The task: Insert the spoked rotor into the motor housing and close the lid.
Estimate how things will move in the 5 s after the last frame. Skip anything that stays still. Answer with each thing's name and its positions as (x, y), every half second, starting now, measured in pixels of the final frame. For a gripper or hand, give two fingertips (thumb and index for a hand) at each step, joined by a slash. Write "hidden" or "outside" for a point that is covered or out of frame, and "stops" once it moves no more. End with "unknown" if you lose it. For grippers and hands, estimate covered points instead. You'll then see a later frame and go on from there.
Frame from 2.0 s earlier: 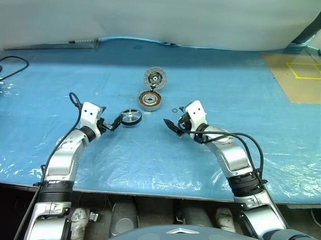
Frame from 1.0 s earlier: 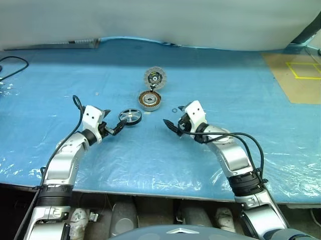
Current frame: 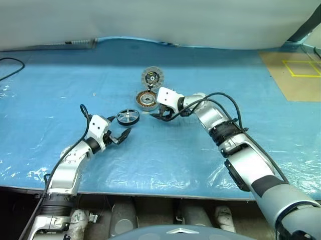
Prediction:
motor housing with copper coils: (147, 100) (147, 100) (149, 99) (153, 97) (152, 103) (160, 113) (162, 123) (159, 130) stops
round motor lid with circuit board: (152, 77) (152, 77) (158, 78) (169, 81) (167, 85) (172, 93) (172, 100) (167, 104) stops
left gripper: (116, 116)/(131, 127) (115, 121)/(132, 131) (117, 120)/(133, 130) (118, 119)/(135, 130) (117, 121)/(133, 132) (117, 121)/(133, 132) (119, 122)/(135, 134) (122, 122)/(137, 134) (123, 120)/(138, 134) (123, 125)/(138, 139) (122, 127)/(138, 140)
right gripper: (149, 115)/(157, 101) (145, 118)/(151, 103) (148, 114)/(152, 101) (155, 109)/(157, 100) (157, 115)/(158, 104) (164, 125)/(166, 115) (167, 135)/(168, 126) (165, 143)/(163, 134) (173, 130)/(169, 112) (177, 123)/(185, 113) (170, 116)/(178, 109)

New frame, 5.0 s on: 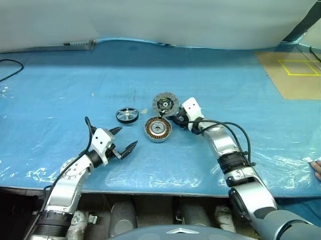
small dark ring washer: hidden hidden hidden (183, 130) (159, 127) (155, 128) (158, 130) stops
left gripper: (122, 127)/(138, 140) (124, 124)/(139, 137) (124, 122)/(140, 136) (123, 124)/(138, 137) (124, 125)/(139, 140) (126, 128)/(141, 143) (127, 128)/(141, 142) (129, 127)/(143, 142) stops
right gripper: (170, 116)/(178, 109) (160, 113)/(167, 107) (176, 115)/(180, 110) (181, 132)/(184, 127) (157, 130)/(160, 124) (151, 130)/(155, 125) (150, 132)/(158, 121) (154, 128)/(159, 122) (156, 127)/(160, 124) (156, 129)/(160, 127) (158, 130)/(161, 129)
human hand: (315, 173)/(311, 163) (314, 173)/(309, 162) (318, 178)/(313, 166) (319, 179)/(315, 168) outside outside outside outside outside outside outside

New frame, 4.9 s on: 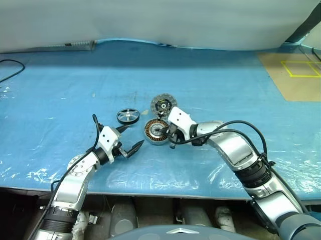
human hand: outside outside outside outside outside (307, 209)/(299, 208) (301, 210)/(296, 210) (298, 211)/(293, 210) (297, 210)/(293, 208) (296, 209)/(292, 206) (294, 210)/(292, 205)

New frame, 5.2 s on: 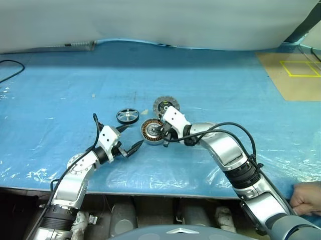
round motor lid with circuit board: (167, 108) (167, 108) (167, 108) (167, 108) (168, 108) (170, 109) stops
spoked rotor: (128, 116) (128, 116) (129, 116) (129, 116) (130, 116) (132, 116) (132, 117) (130, 118) (141, 119) (153, 121) (158, 123)
left gripper: (130, 125)/(144, 140) (129, 127)/(143, 142) (129, 124)/(143, 139) (125, 109)/(138, 122) (123, 102)/(133, 111) (129, 106)/(134, 114) (131, 111)/(135, 118) (130, 115)/(131, 118) (141, 115)/(141, 120) (152, 116)/(151, 122) (157, 118)/(156, 124)
right gripper: (154, 130)/(157, 128) (151, 130)/(154, 128) (152, 129)/(155, 127) (155, 127)/(157, 125) (159, 129)/(161, 127) (166, 134)/(167, 132) (169, 134)/(171, 131) (170, 134)/(172, 131) (172, 135)/(174, 133) (174, 137)/(176, 135) (175, 139)/(177, 136)
human hand: (293, 211)/(292, 205) (292, 214)/(291, 203) (295, 212)/(292, 203) (298, 213)/(293, 204) (297, 214)/(294, 205) (298, 218)/(297, 208) (300, 219)/(298, 214) (306, 223)/(301, 227) (308, 225)/(303, 229) (310, 226)/(305, 230) (311, 228)/(307, 231)

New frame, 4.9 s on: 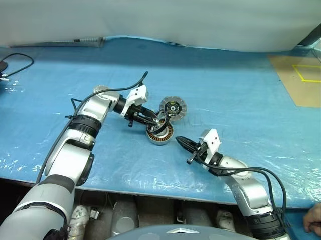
motor housing with copper coils: (160, 132) (157, 131) (156, 132) (155, 132) (153, 131) stops
round motor lid with circuit board: (173, 109) (171, 108) (172, 110) (170, 110) (167, 111) (159, 122) (153, 129) (153, 130) (153, 130) (152, 127) (163, 108)
spoked rotor: (159, 123) (156, 125) (156, 129) (155, 130) (153, 130) (153, 130) hidden hidden hidden (152, 130) (152, 130)
left gripper: (158, 118)/(157, 124) (155, 120)/(154, 126) (157, 115)/(155, 128) (151, 127)/(151, 135) (143, 140)/(144, 142) (138, 133)/(139, 134) (133, 133)/(135, 134) (133, 131)/(135, 133) stops
right gripper: (176, 139)/(178, 136) (175, 139)/(177, 137) (176, 137)/(178, 135) (181, 119)/(183, 116) (178, 104)/(181, 102) (161, 113)/(164, 111) (151, 117)/(154, 115) (158, 121)/(164, 115) (169, 130)/(180, 118) (173, 133)/(187, 119) (175, 131)/(188, 118)
human hand: (311, 227)/(306, 231) (313, 231)/(308, 233) (313, 230)/(309, 233) (312, 223)/(308, 224) (311, 215)/(306, 214) (309, 220)/(304, 220) (309, 223)/(305, 225) (266, 199)/(257, 194) (192, 156)/(177, 140) (161, 140)/(144, 120) (169, 102)/(155, 97)

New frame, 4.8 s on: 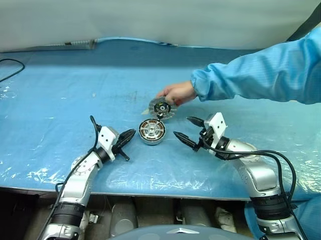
round motor lid with circuit board: (162, 107) (163, 108) (163, 108) (163, 109) (159, 114) (155, 122) (151, 128) (151, 128) (151, 128) (153, 128) (154, 129)
right gripper: (174, 131)/(187, 118) (177, 130)/(190, 119) (179, 120)/(187, 113) (173, 107)/(175, 104) (164, 111)/(167, 109) (161, 119)/(164, 117) (158, 125)/(162, 120) (148, 130)/(157, 119) (141, 133)/(153, 118) (145, 131)/(154, 118) (146, 133)/(155, 119)

